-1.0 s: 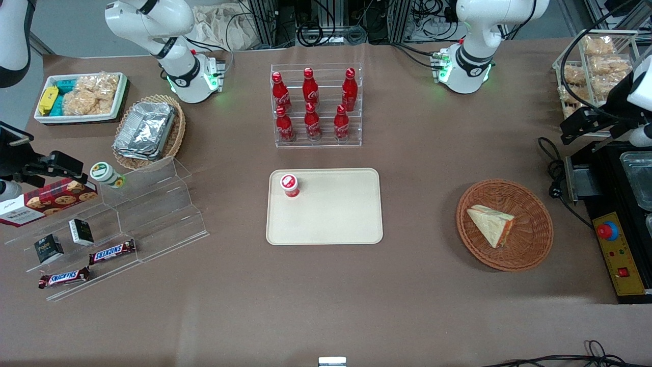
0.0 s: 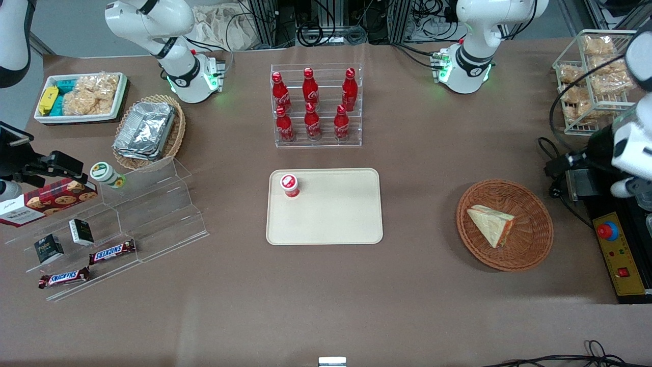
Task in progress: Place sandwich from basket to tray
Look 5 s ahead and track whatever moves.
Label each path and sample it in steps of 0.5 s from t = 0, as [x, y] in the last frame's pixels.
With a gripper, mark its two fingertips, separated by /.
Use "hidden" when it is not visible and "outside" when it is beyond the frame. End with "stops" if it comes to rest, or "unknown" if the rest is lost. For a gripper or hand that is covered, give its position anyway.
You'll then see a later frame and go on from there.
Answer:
triangular sandwich: [491, 223] [491, 223] [491, 223] [491, 223] [500, 220] [523, 213] [530, 178] [462, 155] [388, 170] [366, 204] [363, 208]
gripper: [549, 180]/[584, 169] [526, 214]/[552, 202] [510, 234]/[531, 221] [500, 240]/[519, 226] [501, 236]/[509, 230] [527, 230]/[531, 228] [561, 183]/[566, 181] [461, 156]/[467, 154] [394, 185]/[399, 183] [365, 213]/[369, 211] [362, 218]/[371, 214]

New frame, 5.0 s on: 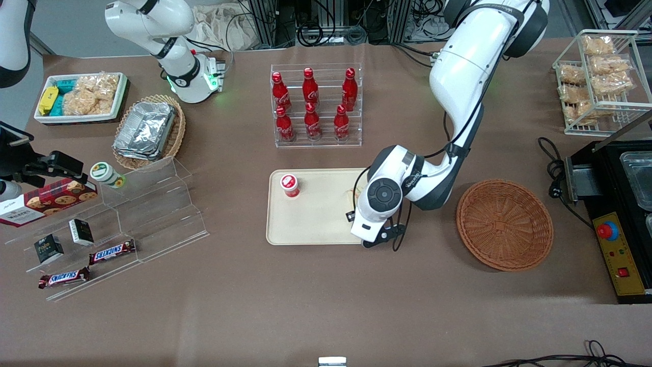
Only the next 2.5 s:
gripper: [362, 218]/[371, 214] [354, 228]/[379, 215] [415, 230]/[441, 208] [494, 211]/[523, 191] [534, 178]/[571, 167] [559, 162]/[598, 155]

